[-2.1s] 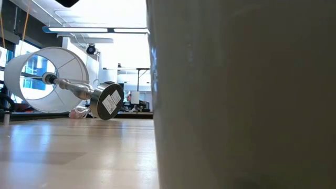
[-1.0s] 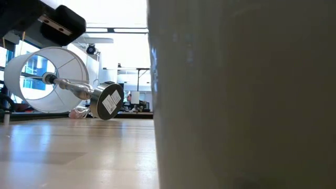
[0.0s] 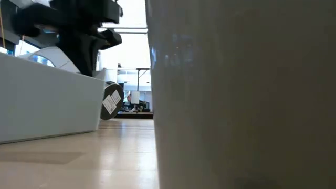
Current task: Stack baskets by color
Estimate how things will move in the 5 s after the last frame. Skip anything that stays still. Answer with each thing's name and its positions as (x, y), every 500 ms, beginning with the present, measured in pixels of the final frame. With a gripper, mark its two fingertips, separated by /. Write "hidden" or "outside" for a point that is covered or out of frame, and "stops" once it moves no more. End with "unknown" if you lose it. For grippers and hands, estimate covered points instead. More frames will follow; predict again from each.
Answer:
stack of two gray baskets: (34, 96) (45, 91) stops
robot's left gripper: (96, 81)/(96, 81) (104, 84)/(104, 84) (100, 84)/(100, 84) (103, 81)/(96, 83) (118, 39)/(112, 37) outside (113, 10)/(107, 0) (113, 7)/outside stops
robot's right gripper: (209, 59)/(209, 59) (209, 59)/(209, 59) (209, 59)/(209, 59) (209, 59)/(209, 59) (210, 60)/(210, 60) (209, 56)/(209, 56) (208, 39)/(208, 39) (208, 38)/(208, 38) (208, 38)/(208, 38) (208, 40)/(208, 40) (204, 28)/(205, 38)

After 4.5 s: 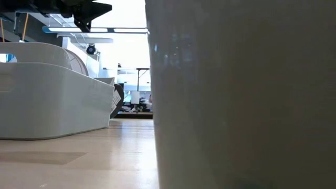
gray plastic basket: (247, 94) (247, 94) (247, 94) (247, 94) (247, 94) (247, 94) (247, 94) (247, 94) (250, 43) (234, 4) (157, 11)
robot's left gripper: (113, 7)/outside (113, 8)/outside (113, 7)/outside (113, 10)/outside (113, 10)/outside (113, 10)/(109, 1) (113, 10)/(109, 1) (113, 10)/(109, 0) (113, 10)/(109, 0) outside outside
robot's right gripper: (208, 40)/(208, 40) (204, 28)/(205, 38) (250, 18)/(260, 34) outside outside outside outside outside outside (254, 21)/(254, 21) (193, 47)/(193, 47)

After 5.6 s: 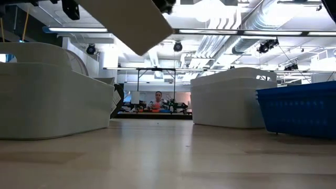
stack of two gray baskets: (45, 92) (45, 92) (45, 92) (64, 91) (85, 90) (125, 90) (167, 89) (181, 88) (182, 86) (192, 87) (192, 87)
gray plastic basket: (121, 11) (96, 8) (82, 24) (78, 27) (75, 29) (116, 27) (163, 24) (192, 15) (191, 11) (196, 11) (190, 11)
robot's right gripper: (140, 30)/(140, 30) (114, 17)/(114, 17) (111, 35)/(111, 35) (103, 49)/(103, 49) (114, 63)/(114, 63) (119, 48)/(119, 48) (144, 56)/(144, 56) (158, 61)/(158, 61) (162, 64)/(162, 64) (167, 66)/(167, 66) (163, 50)/(163, 50)

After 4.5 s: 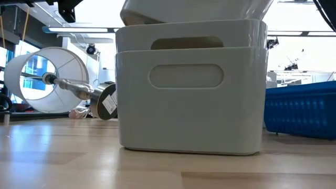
stack of two gray baskets: (192, 87) (192, 87) (197, 87) (203, 87) (213, 86) (209, 81) (198, 65) (192, 87) stops
gray plastic basket: (197, 12) (190, 11) (198, 18) (209, 27) (217, 37) (211, 46) (197, 37) (192, 61) stops
robot's right gripper: (167, 66)/(167, 66) (164, 53)/(164, 53) (176, 50)/(176, 50) (178, 65)/(178, 65) (180, 77)/(180, 77) (179, 91)/(179, 91) (176, 92)/(173, 92) (181, 95)/(170, 94) (183, 56)/(176, 59) (202, 26)/(197, 32) (226, 26)/(221, 32)

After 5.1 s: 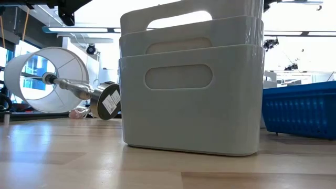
stack of two gray baskets: (192, 87) (165, 87) (134, 87) (98, 88) (92, 89) (66, 91) stops
gray plastic basket: (192, 61) (164, 61) (134, 61) (99, 63) (93, 64) (67, 68) stops
robot's right gripper: (236, 33)/(234, 34) (264, 83)/(263, 83) (209, 101)/(209, 101) (166, 106)/(166, 106) (179, 117)/(179, 117) (140, 119)/(140, 119) (183, 63)/(183, 63) (205, 9)/(205, 9) (208, 12)/(208, 12) (208, 14)/(208, 14) (219, 70)/(219, 70)

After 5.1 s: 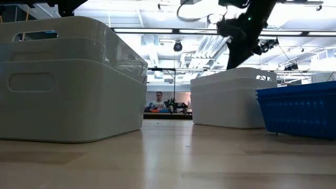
stack of three white baskets: (234, 99) (233, 98) (232, 98) (226, 97) (219, 96) (217, 96) (217, 96) (217, 95) (210, 91) (199, 84) (198, 83)
robot's right gripper: (223, 79)/(223, 79) (246, 86)/(246, 86) (227, 95)/(227, 95) (193, 82)/(193, 82) (189, 66)/(189, 66) (190, 45)/(190, 45) (195, 63)/(195, 63) (206, 94)/(206, 94) (204, 92)/(204, 92) (198, 85)/(198, 85) (203, 53)/(203, 53)

